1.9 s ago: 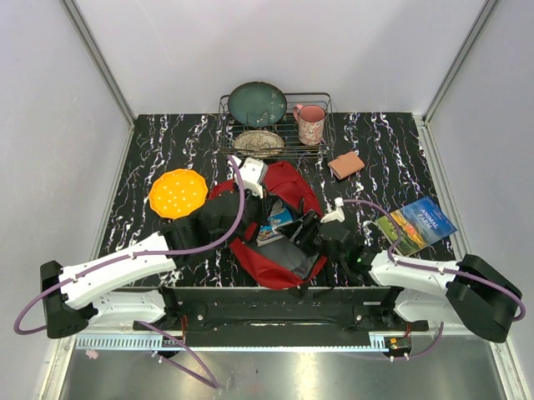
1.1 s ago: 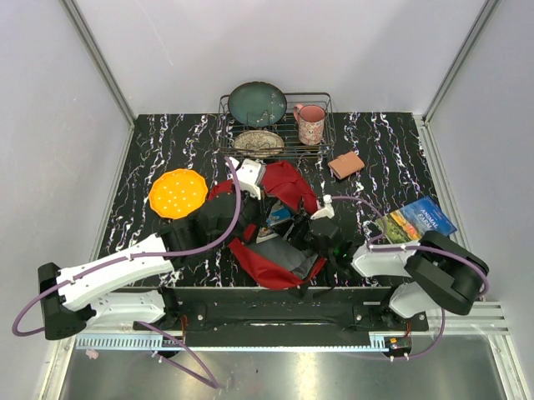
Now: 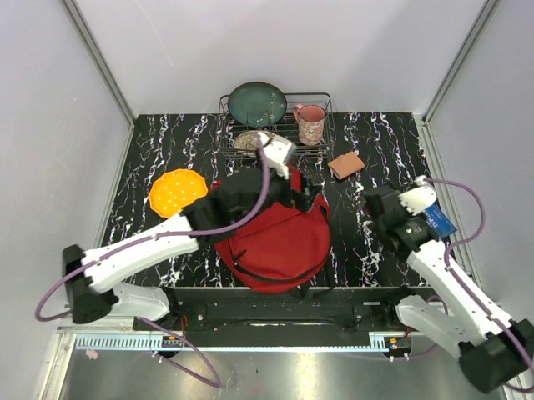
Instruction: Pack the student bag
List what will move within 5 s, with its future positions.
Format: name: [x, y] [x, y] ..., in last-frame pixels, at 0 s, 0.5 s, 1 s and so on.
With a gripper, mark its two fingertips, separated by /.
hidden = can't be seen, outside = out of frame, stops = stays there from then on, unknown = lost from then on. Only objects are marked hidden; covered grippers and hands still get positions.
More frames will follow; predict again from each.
Animal Farm book: [416, 226] [416, 226] [415, 226] [413, 223] [406, 213] [397, 203] [382, 201] [362, 205] stops
left gripper: [320, 187]/[310, 209] [358, 193]/[346, 216] [353, 200]/[344, 222] [351, 200]/[342, 222] [348, 199]/[340, 221] [343, 199]/[335, 219] [344, 192]/[334, 211] [350, 182]/[337, 199] [351, 185]/[337, 200] [352, 188]/[338, 201] [350, 190]/[336, 201]
right gripper: [365, 195]/[387, 186] [413, 220]/[424, 208] [416, 224]/[424, 209] [417, 221]/[425, 205] [413, 217]/[422, 202] [409, 214]/[419, 201] [399, 212]/[409, 200] [385, 212]/[393, 198] [382, 214]/[391, 198] [380, 215]/[389, 197] [378, 215]/[384, 199]

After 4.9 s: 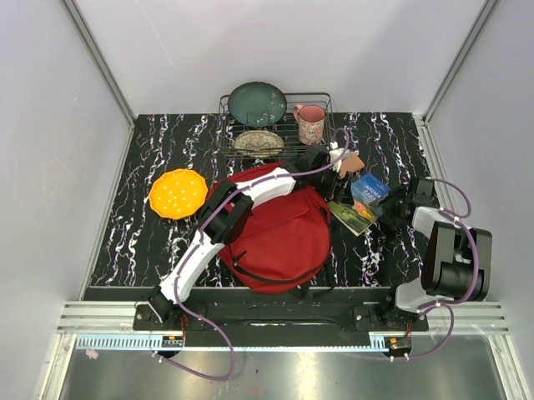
Animal Farm book: [361, 205] [363, 205] [364, 205] [367, 203] [365, 204] [357, 187] [342, 190] [326, 193] [292, 201] [258, 198] [248, 197]
left gripper: [350, 190]/[336, 201] [347, 191]/[334, 200] [344, 192]/[332, 200] [351, 190]/[340, 195] [347, 198]/[339, 203] [334, 183]/[330, 191] [325, 179]/[321, 185] [316, 176]/[312, 180] [285, 184]/[281, 187] [247, 186]/[244, 191] [236, 189]/[233, 194]
right gripper: [378, 215]/[384, 198] [379, 217]/[384, 203] [380, 218]/[385, 208] [376, 217]/[381, 210] [376, 212]/[380, 207] [374, 196]/[375, 192] [360, 198]/[361, 194] [347, 199]/[347, 196] [340, 198]/[347, 192] [314, 218]/[325, 211] [280, 228]/[290, 221]

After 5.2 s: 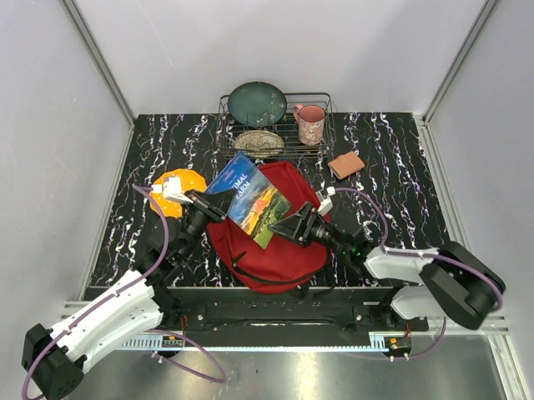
Animal Farm book: [248, 199] [243, 201] [251, 199] [288, 194] [338, 197] [372, 206] [382, 211] [383, 214] [381, 217] [374, 219] [369, 219]
left gripper: [236, 191]/[233, 196] [229, 193]/[225, 198] [233, 194]/[228, 207] [246, 204]/[240, 228] [271, 228]/[265, 249] [316, 263]/[306, 280] [325, 272]/[315, 284] [322, 272]/[315, 280] [313, 265]/[308, 270] [291, 244]/[289, 249] [274, 236]/[273, 241]
right gripper: [269, 227]/[279, 221] [263, 221]/[267, 217] [270, 219]/[274, 215] [304, 217]/[308, 213] [348, 223]/[352, 220] [378, 233]/[382, 230] [386, 238]/[390, 234] [388, 240]/[392, 237] [386, 242]/[391, 238] [379, 242]/[384, 239] [374, 241]/[379, 238]

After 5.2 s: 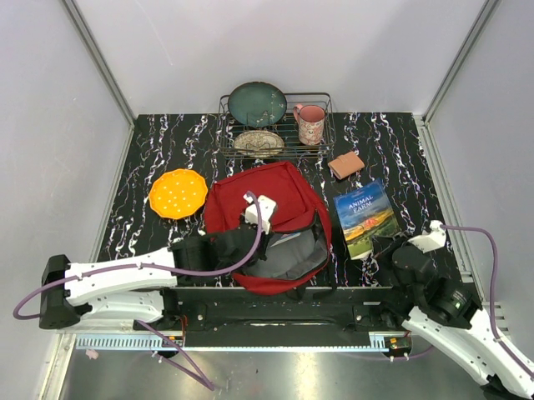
Animal Farm book: [367, 219] [364, 218] [362, 218] [360, 222] [354, 230] [347, 238] [339, 244] [328, 250] [307, 256] [287, 227] [274, 210]
left gripper: [270, 236]/[268, 241] [264, 231]/[262, 236] [259, 226]/[258, 231] [256, 216]/[255, 221] [256, 212]/[255, 217] [255, 207]/[254, 212] [254, 206]/[254, 211] [255, 205]/[254, 210] [260, 203]/[260, 208] [265, 207]/[265, 212] [272, 209]/[271, 214]
right gripper: [373, 241]/[377, 238] [371, 240]/[375, 237] [370, 240]/[374, 237] [368, 244]/[372, 240] [365, 250]/[369, 247] [362, 257]/[366, 253] [356, 261]/[360, 258] [347, 266]/[351, 262] [328, 268]/[332, 265] [301, 236]/[304, 232] [284, 222]/[289, 215]

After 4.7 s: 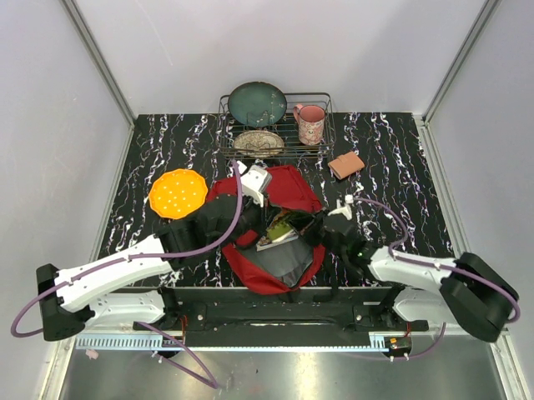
red backpack: [266, 227] [266, 227] [266, 227] [268, 227] [269, 227] [269, 227] [280, 223] stops
left gripper: [270, 209]/[270, 214] [273, 209]/[272, 214] [269, 208]/[268, 213] [252, 201]/[253, 223] [233, 200]/[236, 234] [242, 206]/[246, 238] [244, 207]/[256, 234] [230, 211]/[249, 235] [226, 222]/[242, 249] [225, 222]/[244, 247] [224, 222]/[244, 245]
right gripper: [290, 223]/[294, 218] [280, 222]/[286, 213] [287, 232]/[297, 223] [303, 238]/[313, 238] [310, 246]/[318, 253] [315, 250]/[319, 255] [335, 226]/[340, 231] [326, 219]/[339, 232] [288, 252]/[300, 230] [270, 254]/[279, 237] [258, 254]/[263, 242]

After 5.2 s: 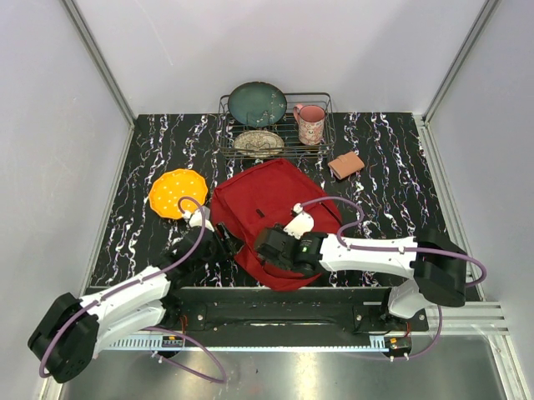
left gripper: [221, 223]/[243, 245] [220, 223]/[243, 244] [221, 222]/[244, 243] [225, 221]/[249, 243] [231, 230]/[249, 246] [237, 245]/[242, 249] [232, 241]/[235, 246] [221, 231]/[230, 240] [220, 224]/[243, 244] [235, 236]/[262, 260] [242, 239]/[266, 266]
right gripper: [257, 254]/[259, 242] [255, 254]/[256, 247] [253, 253]/[255, 248] [262, 256]/[264, 252] [267, 260]/[269, 255] [275, 262]/[277, 258] [289, 265]/[291, 261] [300, 268]/[303, 263] [296, 271]/[304, 263] [291, 272]/[299, 264] [291, 273]/[299, 264]

